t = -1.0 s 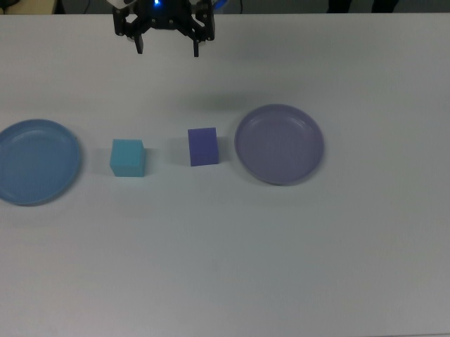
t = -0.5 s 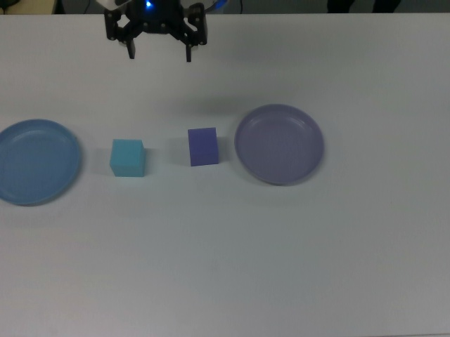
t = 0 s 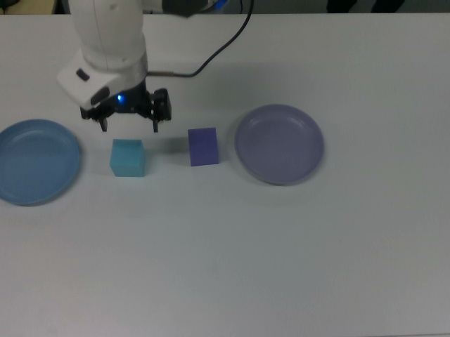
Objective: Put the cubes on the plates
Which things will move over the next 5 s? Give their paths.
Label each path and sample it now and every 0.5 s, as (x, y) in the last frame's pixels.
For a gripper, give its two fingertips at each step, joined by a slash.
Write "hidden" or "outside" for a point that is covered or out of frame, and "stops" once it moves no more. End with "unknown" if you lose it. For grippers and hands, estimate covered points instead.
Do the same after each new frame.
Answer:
light blue cube: (128, 158) (128, 158) (102, 155) (40, 147) (14, 149) (15, 153) stops
gripper: (107, 128)/(154, 129) (102, 157)/(144, 158) (109, 158)/(139, 158) (41, 140)/(70, 144) outside/(23, 150) outside/(37, 154) (77, 110)/(122, 110) (169, 121)/(212, 118) (172, 149)/(212, 148) (169, 137)/(210, 136) (174, 145)/(214, 144)

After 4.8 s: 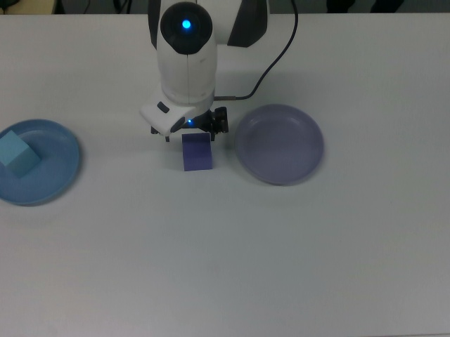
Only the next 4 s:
purple cube: (197, 152) (204, 148) (232, 133) (259, 134) (273, 135) stops
gripper: (170, 139)/(211, 138) (180, 148)/(207, 147) (215, 129)/(241, 126) (256, 122)/(281, 118) (255, 126)/(290, 121) (228, 83)/(275, 81) (130, 31)/(183, 39) (132, 48)/(182, 53) (133, 51)/(184, 54)

